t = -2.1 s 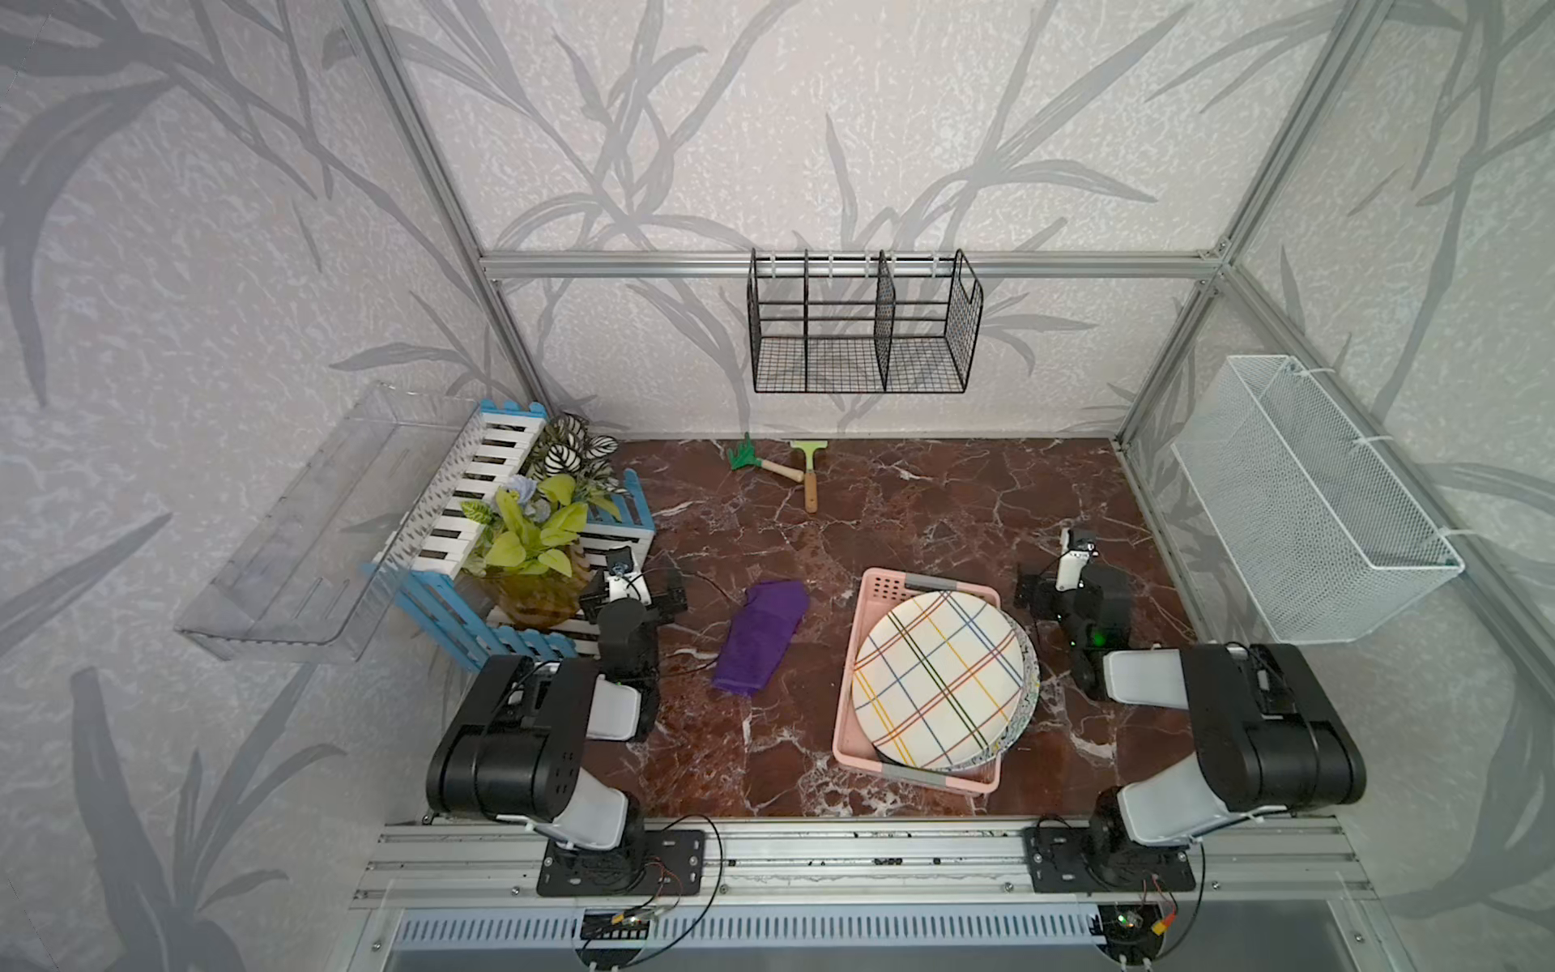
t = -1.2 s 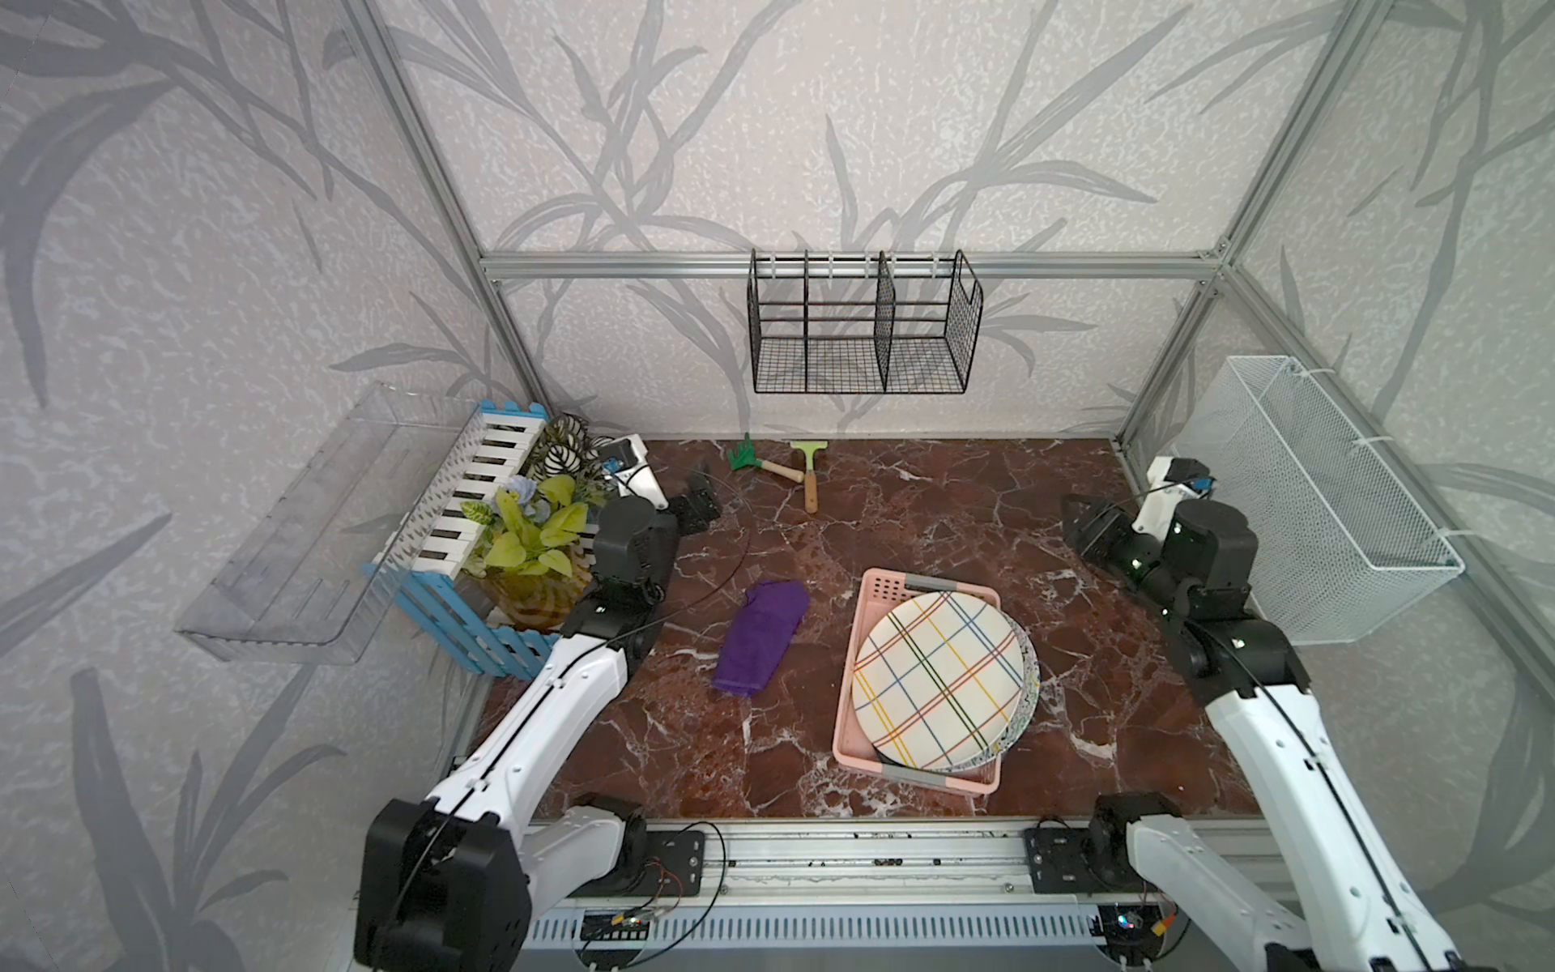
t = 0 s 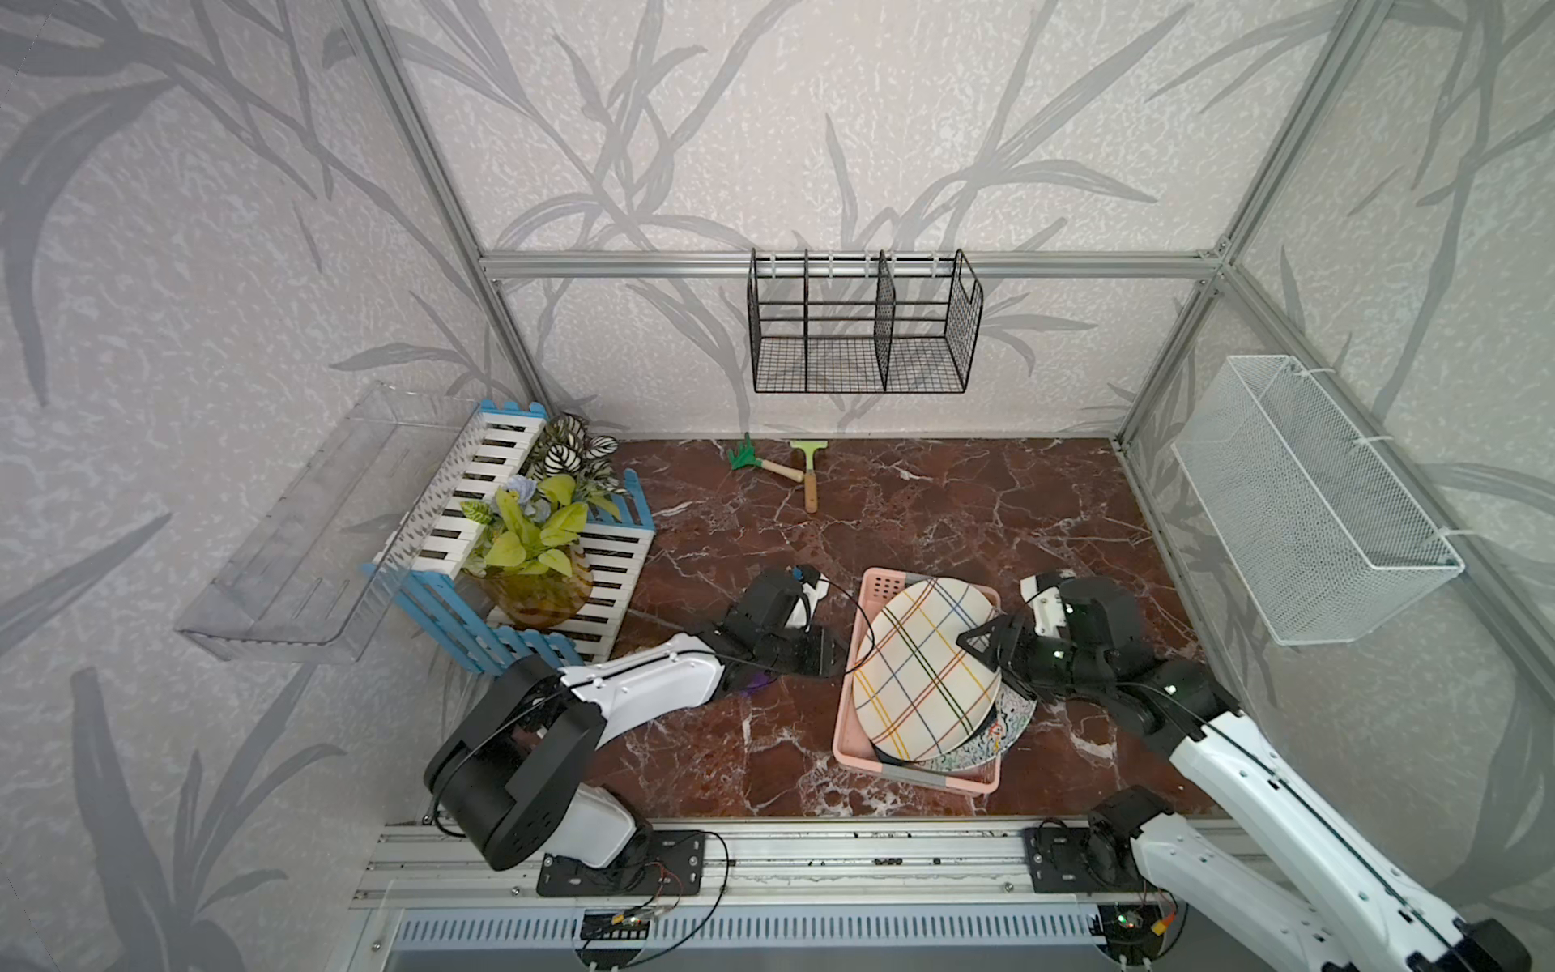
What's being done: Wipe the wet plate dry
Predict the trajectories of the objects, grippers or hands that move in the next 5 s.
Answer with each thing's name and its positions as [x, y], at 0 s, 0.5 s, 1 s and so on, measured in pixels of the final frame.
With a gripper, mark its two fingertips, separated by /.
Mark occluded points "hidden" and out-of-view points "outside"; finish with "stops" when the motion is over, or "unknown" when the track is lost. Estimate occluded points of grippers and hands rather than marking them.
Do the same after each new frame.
white plaid round plate: [928, 671] [940, 648] [957, 618] [938, 596] [905, 544] [867, 566] [881, 553] [908, 518] [878, 542] [886, 529] [914, 469]
purple cloth: [761, 637] [761, 637] [761, 633] [788, 605] [876, 569] [888, 543] [860, 533] [882, 553] [881, 526] [884, 534] [897, 559]
left gripper: [845, 644]/[843, 663] [814, 621]/[822, 633] [782, 591]/[799, 597] [810, 561]/[817, 572] [906, 553]/[906, 564] [920, 530]/[920, 542] [889, 512]/[889, 525] [909, 539]/[909, 551] [909, 511]/[909, 523] [911, 522]/[911, 534] [897, 506]/[899, 518]
right gripper: [957, 639]/[979, 661] [963, 638]/[977, 649] [986, 619]/[997, 630] [968, 597]/[980, 610] [943, 553]/[952, 566] [907, 564]/[918, 577] [916, 553]/[927, 565] [947, 529]/[955, 544] [916, 547]/[926, 561] [924, 536]/[935, 550] [957, 487]/[966, 505]

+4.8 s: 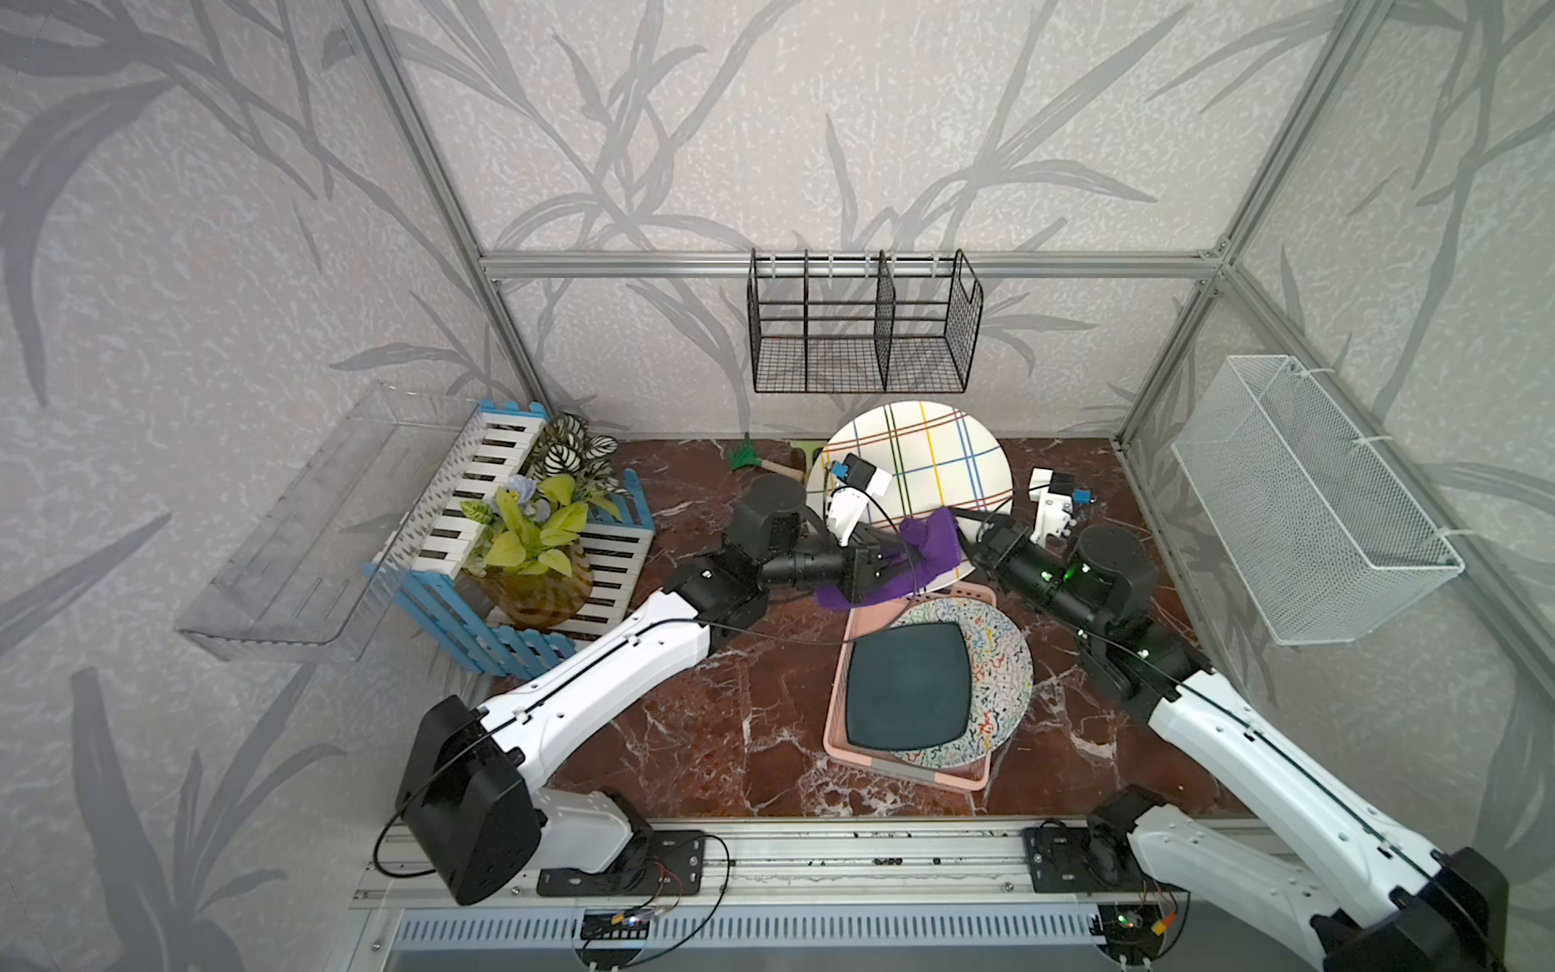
white plaid round plate: [911, 501] [917, 434] [916, 356] [883, 369] [916, 358] [942, 374] [884, 430] [842, 472] [829, 479] [906, 437] [905, 394]
purple cloth: [897, 559] hidden hidden [856, 340] [817, 352] [790, 400] [812, 452] [852, 473] [805, 451] [805, 452] [786, 373]
left gripper: [921, 552]/[921, 564] [869, 454]/[874, 465] [862, 402]/[869, 411] [843, 332]/[852, 340] [802, 341]/[811, 349] [776, 373]/[783, 383] [821, 423]/[824, 435] [880, 446]/[882, 458] [828, 416]/[830, 428] [801, 419]/[804, 431] [765, 355]/[771, 366]
right gripper: [950, 513]/[960, 530] [965, 458]/[973, 477] [970, 394]/[978, 413] [940, 408]/[950, 428] [965, 397]/[973, 417] [979, 406]/[987, 423] [923, 447]/[933, 462] [889, 484]/[895, 498] [872, 487]/[883, 500] [944, 451]/[952, 465] [954, 421]/[963, 438]

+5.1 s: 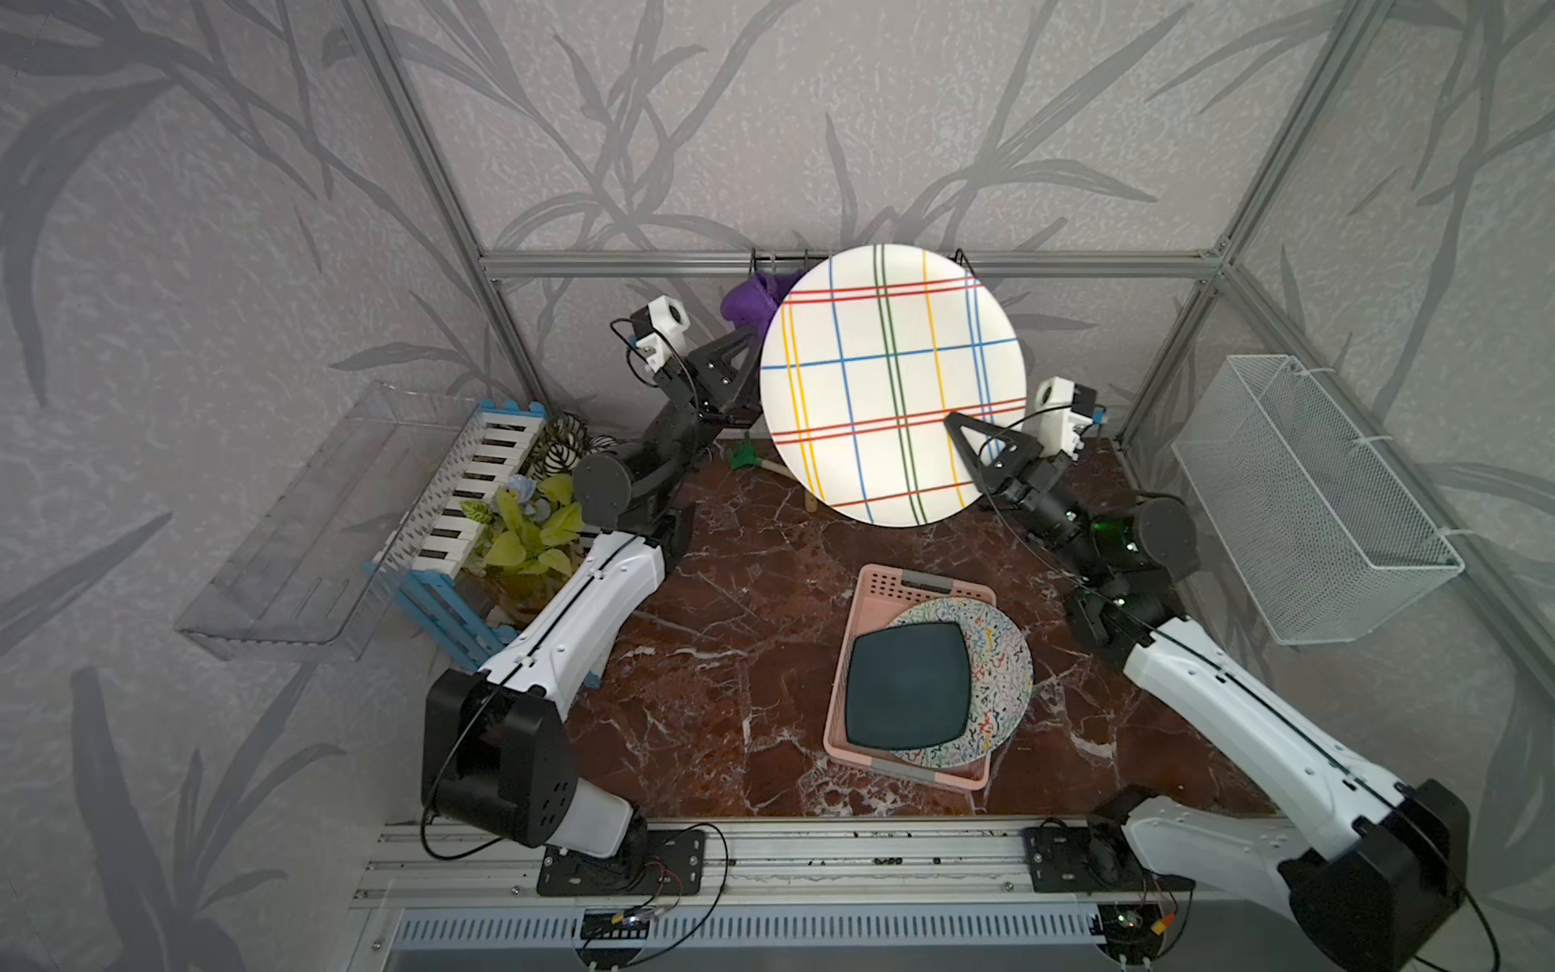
white plaid round plate: [894, 384] [889, 309] [824, 374] [925, 348] [910, 413] [859, 463] [910, 464] [1021, 499] [1002, 527] [975, 519] [969, 518]
purple cloth: [777, 343] [867, 437] hidden [809, 420] [818, 433] [847, 464] [848, 518] [798, 494] [798, 529] [793, 540] [784, 606]
left gripper: [753, 330]/[761, 340] [845, 408]/[850, 418] [807, 377]/[816, 384] [790, 381]/[798, 392] [825, 390]/[830, 402] [877, 432]/[879, 445] [874, 491]/[877, 503] [809, 475]/[811, 487] [810, 500]/[812, 512] [805, 511]/[808, 523] [800, 571]/[803, 583]
right gripper: [948, 416]/[957, 433] [943, 348]/[952, 367] [887, 403]/[899, 423] [972, 385]/[980, 403] [947, 435]/[957, 449] [899, 474]/[909, 487] [946, 474]/[955, 491] [1045, 514]/[1052, 529] [1027, 535]/[1034, 550] [1007, 531]/[1019, 553] [1002, 549]/[1014, 571]

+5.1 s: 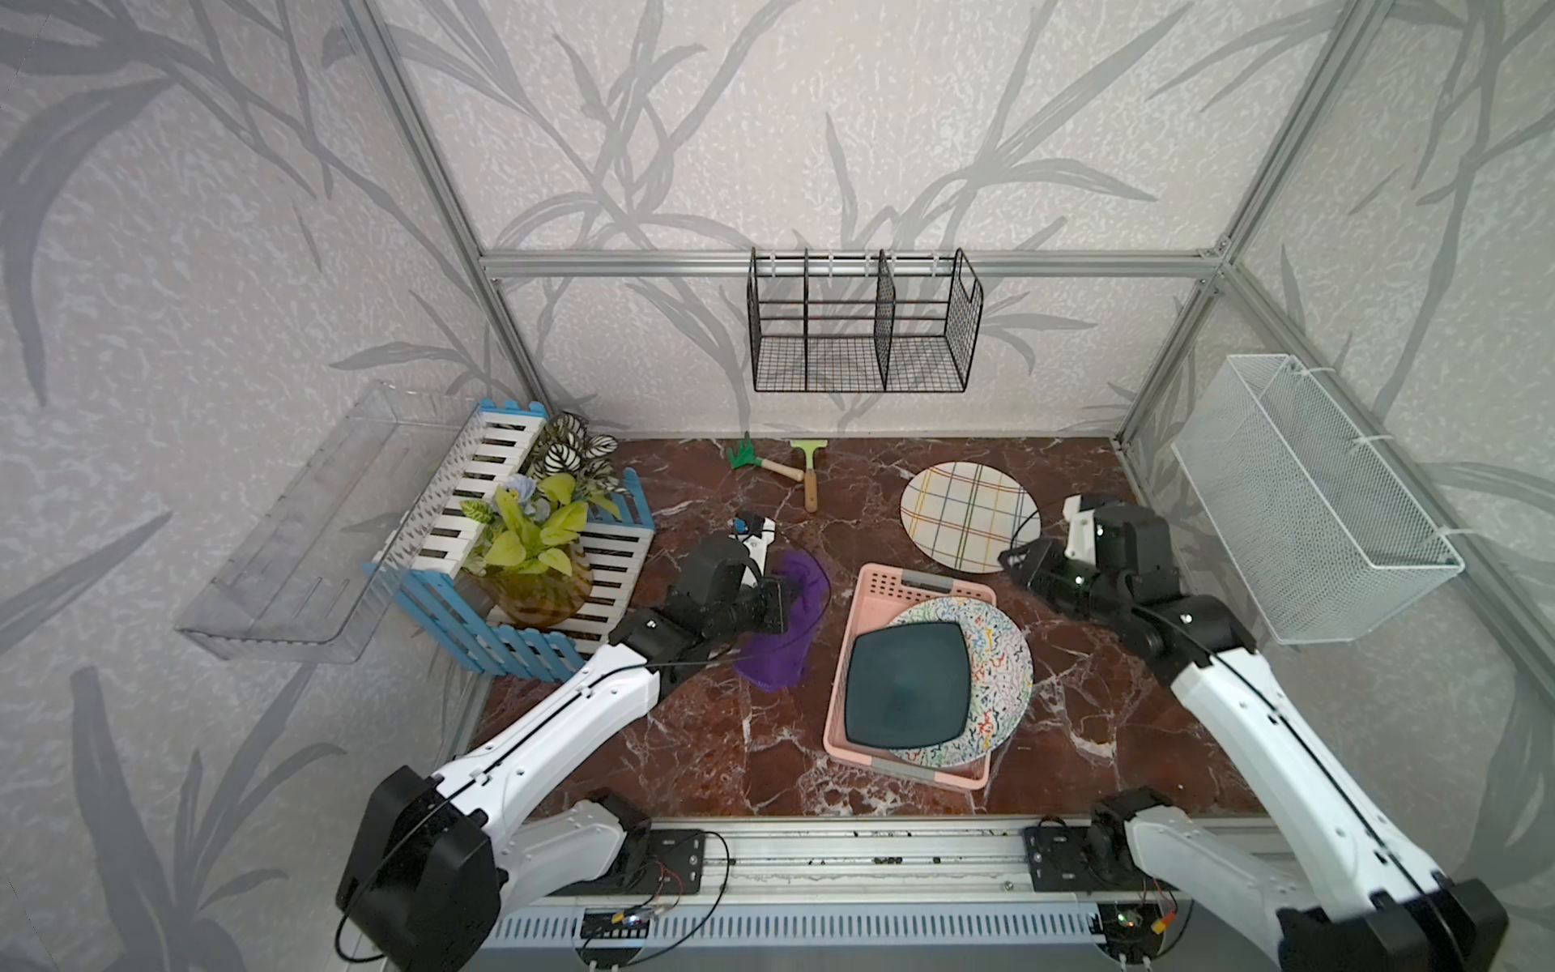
dark teal square plate: [909, 688] [909, 688] [909, 654] [909, 616] [918, 554] [901, 554] [884, 553] [900, 521] [900, 511] [909, 509] [933, 444]
purple cloth: [782, 622] [799, 663] [820, 643] [846, 611] [925, 595] [907, 552] [907, 512] [940, 513] [916, 500] [881, 470] [845, 449]
left gripper: [799, 586]/[802, 598] [821, 629]/[821, 642] [840, 611]/[841, 623] [862, 585]/[864, 597] [940, 595]/[940, 607] [923, 551]/[923, 563] [921, 512]/[921, 524] [947, 518]/[947, 530] [925, 503]/[926, 515] [881, 470]/[883, 482] [836, 424]/[840, 434]
right gripper: [1001, 554]/[1013, 576] [967, 656]/[974, 673] [944, 635]/[954, 647] [932, 602]/[942, 614] [943, 549]/[952, 561] [927, 542]/[936, 555] [914, 538]/[924, 550] [934, 515]/[944, 528] [928, 502]/[938, 515] [936, 498]/[945, 510] [966, 441]/[976, 456]

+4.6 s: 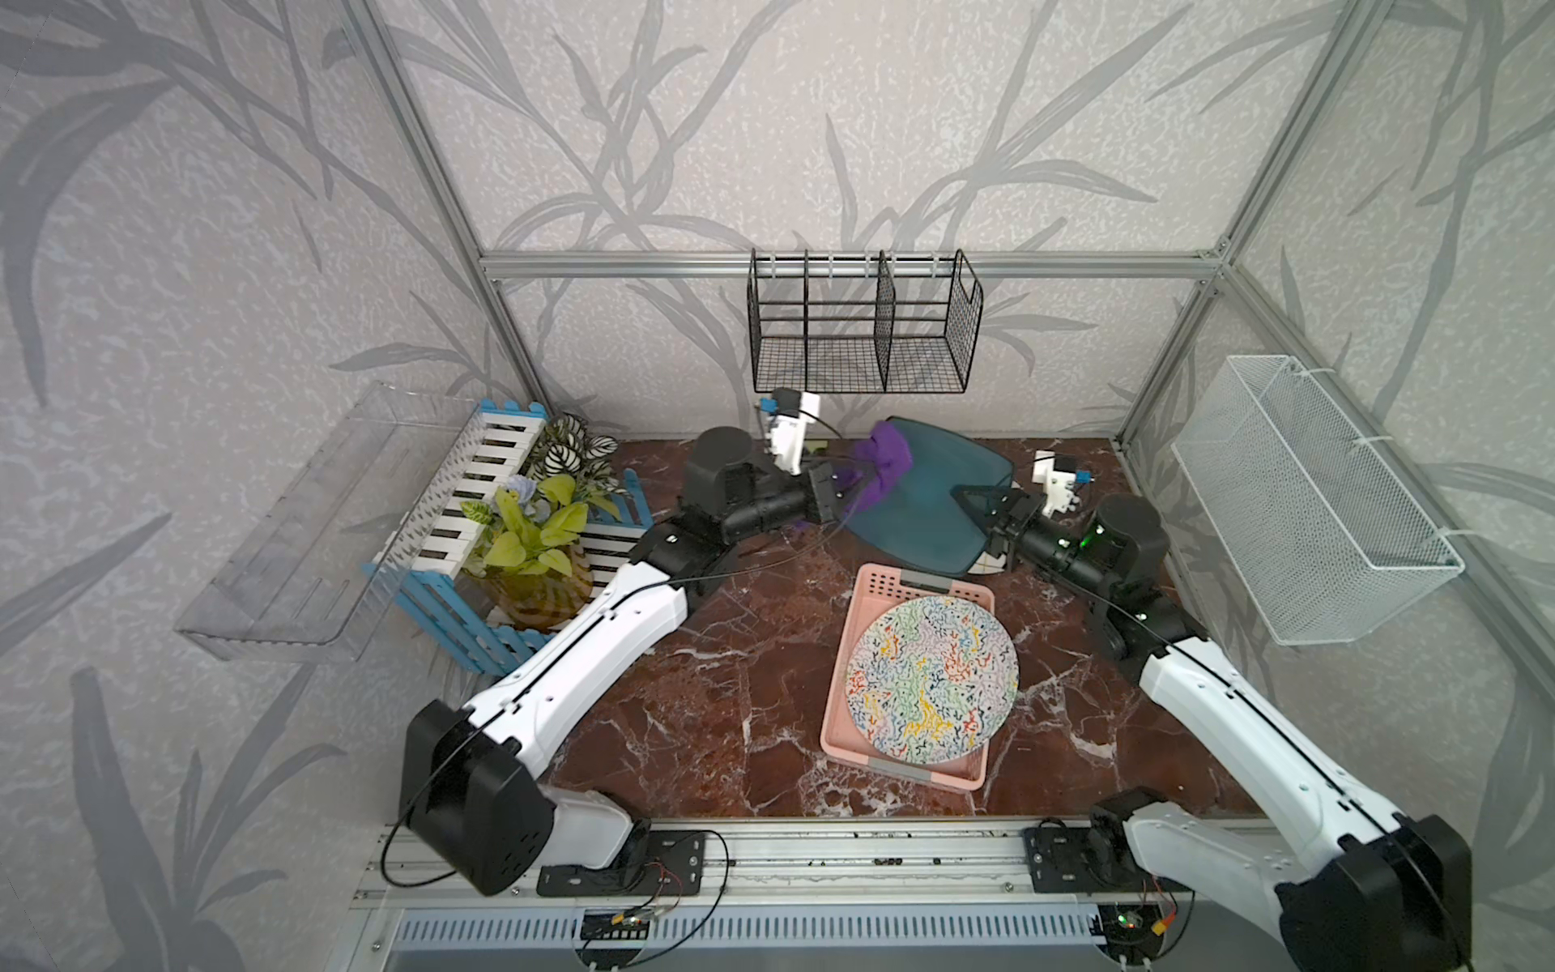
dark teal square plate: [926, 496] [934, 431] [915, 383] [887, 370] [899, 409] [875, 485] [851, 512] [849, 506] [927, 452] [903, 431] [893, 386]
purple cloth: [872, 471] [838, 444] [863, 456] hidden [797, 445] [820, 448] [822, 469] [800, 492] [795, 465] [796, 401] [837, 437]
left gripper: [870, 471]/[872, 484] [827, 411]/[831, 421] [846, 420]/[853, 430] [849, 415]/[856, 424] [823, 412]/[829, 421] [843, 423]/[846, 434] [848, 441]/[850, 453] [822, 455]/[825, 467] [787, 428]/[791, 439] [788, 381]/[793, 391] [817, 391]/[822, 400]
right gripper: [952, 488]/[962, 501] [970, 428]/[979, 445] [952, 384]/[962, 401] [927, 371]/[936, 388] [929, 406]/[939, 422] [900, 473]/[911, 486] [874, 496]/[886, 509] [869, 491]/[881, 503] [953, 447]/[964, 461] [937, 421]/[947, 437] [930, 383]/[940, 398]

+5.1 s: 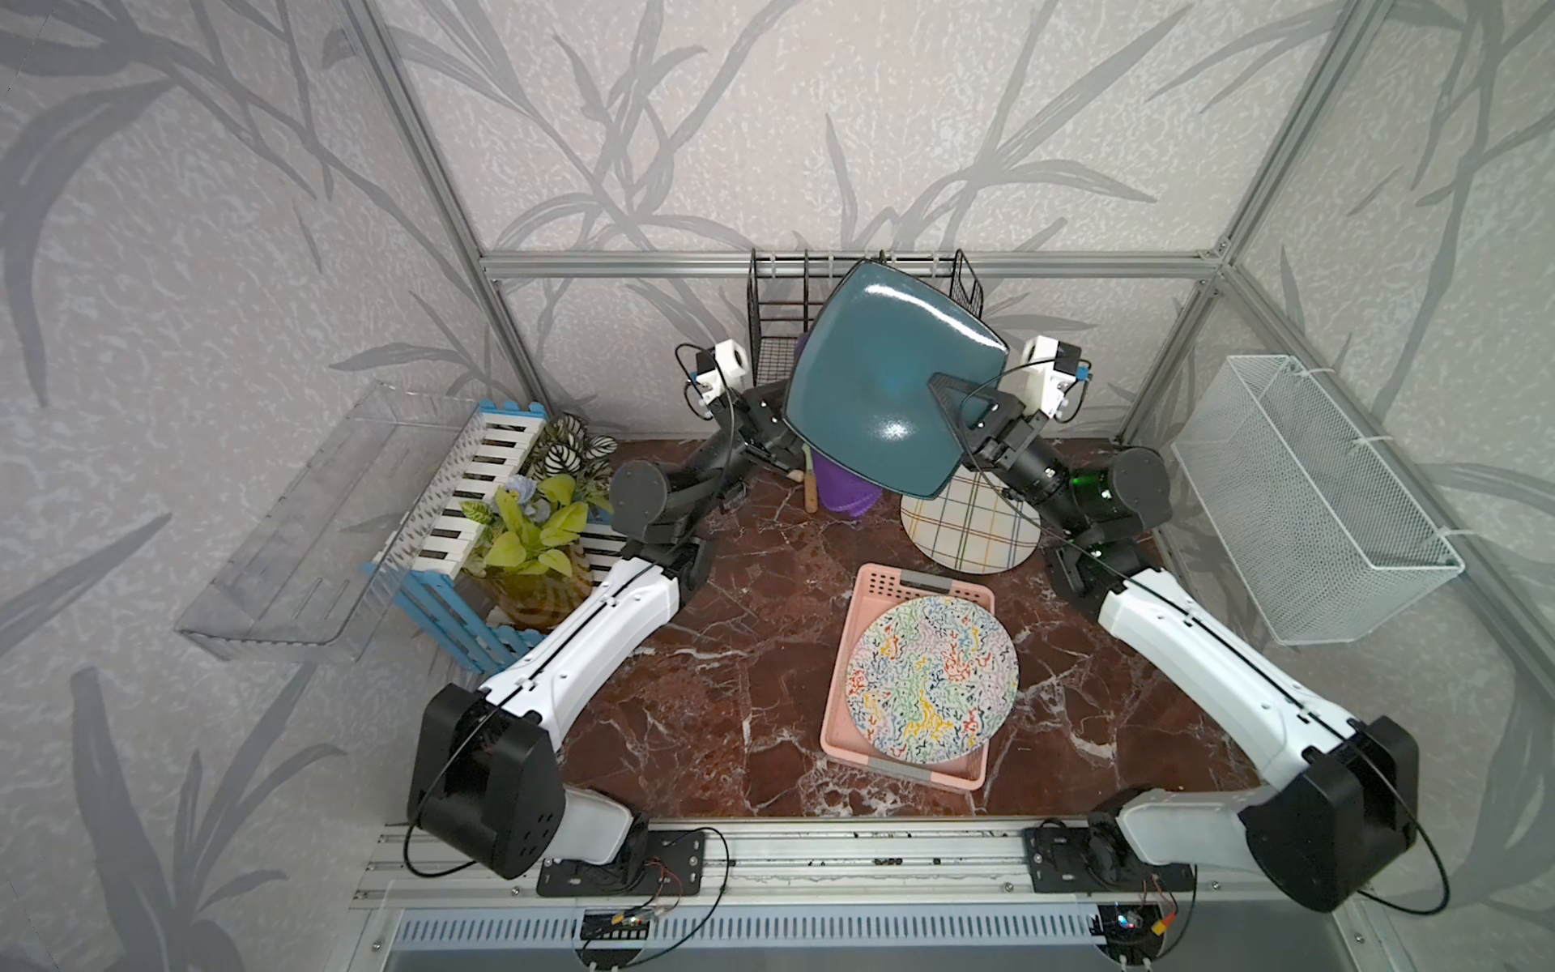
dark teal square plate: [894, 379] [892, 369] [960, 471] [996, 527] [972, 495] stops
multicolored speckled round plate: [931, 680] [931, 680] [931, 680] [931, 680] [931, 680] [931, 680] [929, 677] [922, 661] [919, 618] [918, 574] [895, 566]
purple cloth: [843, 445] [904, 481] [834, 519] [783, 553] [771, 581] [768, 622] [781, 670] [788, 693] [821, 634] [886, 601] [916, 569]
left gripper: [821, 394]/[826, 403] [882, 452]/[887, 462] [832, 493]/[836, 504] [796, 528]/[798, 540] [785, 554]/[787, 566] [784, 593]/[785, 605] [812, 634]/[812, 648] [830, 652]/[830, 667] [849, 603]/[851, 617] [909, 586]/[910, 598] [938, 562]/[938, 574]
right gripper: [931, 377]/[940, 391] [928, 367]/[938, 384] [991, 473]/[999, 486] [1022, 530]/[1030, 541] [995, 493]/[1007, 511] [1004, 535]/[1022, 565] [994, 614]/[1013, 636] [961, 650]/[979, 667] [945, 622]/[957, 634] [951, 585]/[959, 600] [929, 582]/[940, 597]

